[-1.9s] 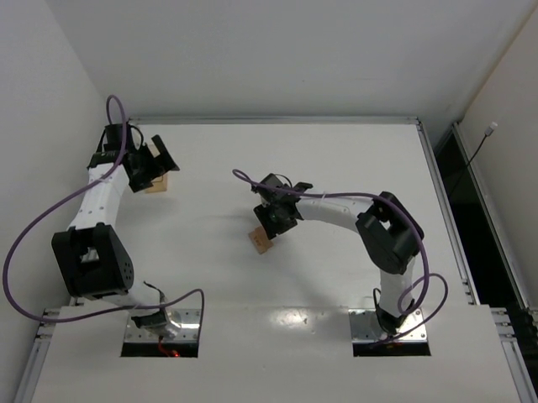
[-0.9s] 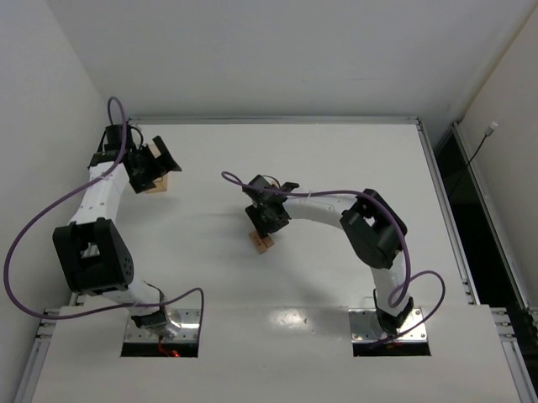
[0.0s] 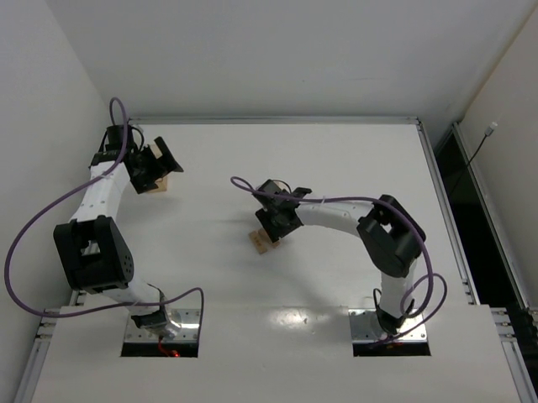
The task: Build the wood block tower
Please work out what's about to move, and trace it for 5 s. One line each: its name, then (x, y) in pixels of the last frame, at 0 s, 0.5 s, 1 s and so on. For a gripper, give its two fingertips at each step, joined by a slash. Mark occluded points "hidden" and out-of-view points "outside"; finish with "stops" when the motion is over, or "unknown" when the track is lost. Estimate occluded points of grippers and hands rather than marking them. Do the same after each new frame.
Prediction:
wood block: (271, 238) (271, 238) (271, 238) (271, 238) (271, 238) (271, 238) (270, 236) (268, 232) (269, 219) (275, 189) (277, 182)
robot's right gripper: (274, 239)/(282, 233) (263, 241)/(272, 233) (262, 242)/(271, 233) (266, 239)/(275, 231) (266, 237)/(274, 230) (265, 241)/(273, 234) (266, 241)/(271, 236) (270, 239)/(273, 236) (262, 221)/(266, 219) (274, 186)/(278, 185) (273, 184)/(278, 184)

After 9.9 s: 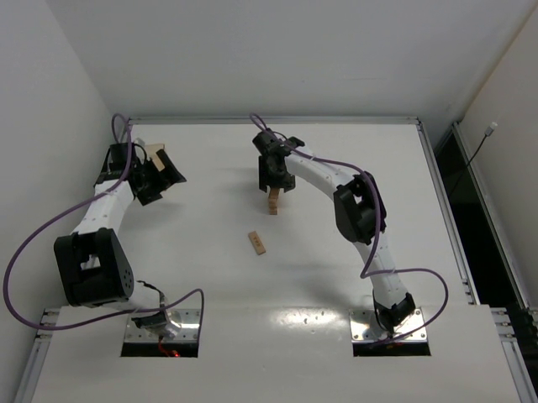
robot's right gripper: (267, 190)/(281, 190) (269, 192)/(280, 192) (269, 192)/(278, 192) (269, 192)/(277, 192) (268, 192)/(278, 192) (265, 192)/(280, 191) (262, 190)/(280, 189) (263, 179)/(278, 178) (265, 179)/(279, 179) stops

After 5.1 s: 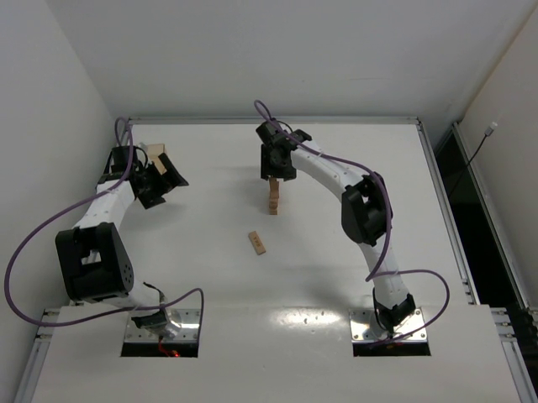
wood block with dark marking: (257, 243) (257, 243) (257, 243) (257, 243) (257, 243) (257, 243) (257, 243) (257, 243) (258, 244) (260, 220) (262, 187)
robot's right gripper: (268, 178)/(281, 179) (269, 179)/(281, 179) (266, 181)/(284, 180) (266, 233)/(275, 223) (262, 250)/(270, 241) (253, 242)/(262, 235) (254, 242)/(263, 235) (252, 244)/(261, 238) (256, 245)/(259, 243) (226, 214)/(231, 211) (252, 177)/(257, 176)

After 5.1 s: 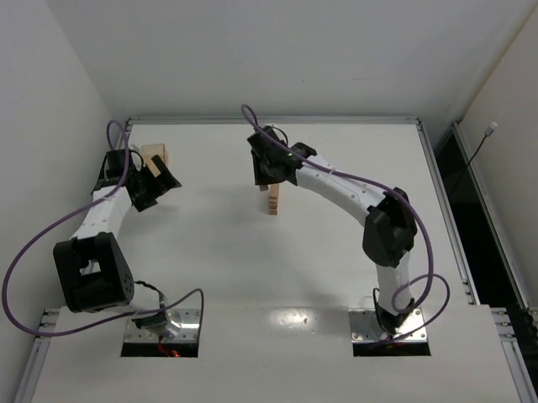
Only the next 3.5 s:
wood block with dark marking: (262, 180) (272, 178) (274, 181) stops
robot's left gripper: (160, 200)/(181, 185) (160, 200)/(181, 185) (160, 200)/(181, 185) (160, 201)/(181, 186) (160, 201)/(181, 186) (160, 201)/(181, 186) (160, 198)/(183, 187) (168, 200)/(193, 195)
robot's right gripper: (259, 179)/(263, 179) (268, 179)/(272, 179) (270, 182)/(275, 182) (271, 182)/(275, 182) (270, 185)/(278, 186) (264, 191)/(283, 190) (295, 181)/(317, 170) (339, 219)/(364, 208)

